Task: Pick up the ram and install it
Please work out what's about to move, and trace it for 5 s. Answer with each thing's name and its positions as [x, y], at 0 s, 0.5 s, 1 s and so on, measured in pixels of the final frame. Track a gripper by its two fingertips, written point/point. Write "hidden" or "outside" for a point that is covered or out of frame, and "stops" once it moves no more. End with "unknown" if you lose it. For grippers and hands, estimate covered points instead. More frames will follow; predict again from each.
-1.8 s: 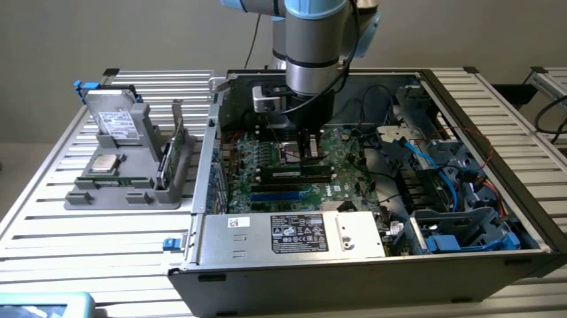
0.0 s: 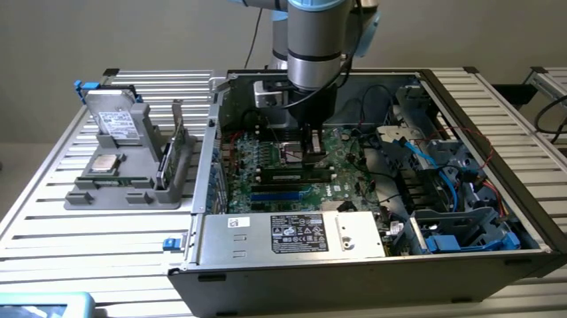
gripper: [308, 165]/[309, 169] [314, 160]/[315, 164] [318, 159]/[319, 163] [318, 159]/[319, 163] [318, 159]/[319, 163] [318, 160]/[318, 160] [319, 160]/[319, 161] [321, 162]/[321, 162] [320, 164]/[320, 164] stops

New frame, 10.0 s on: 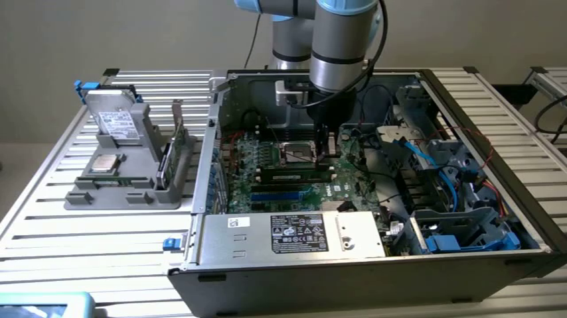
gripper: [320, 170]/[320, 170] [320, 170]/[320, 171] [320, 171]/[320, 171] [320, 171]/[320, 171] [320, 171]/[320, 171] [320, 171]/[320, 172] [320, 171]/[320, 172] [320, 168]/[320, 168] [312, 164]/[313, 164] [301, 164]/[301, 164] [289, 165]/[289, 165]

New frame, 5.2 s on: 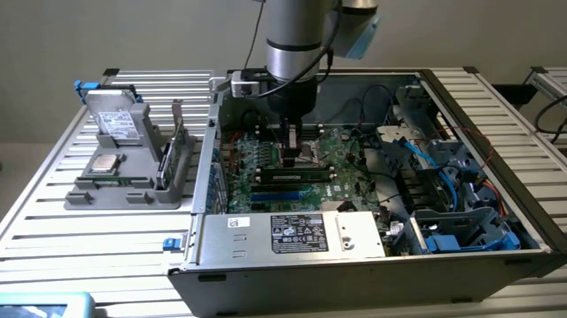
gripper: [288, 166]/[288, 166] [287, 167]/[287, 167] [287, 168]/[287, 168] [287, 169]/[287, 170] [287, 170]/[287, 171] [286, 171]/[286, 172] [286, 172]/[286, 172] [286, 173]/[286, 173] [287, 168]/[287, 168] [298, 164]/[298, 164] [306, 164]/[306, 164]

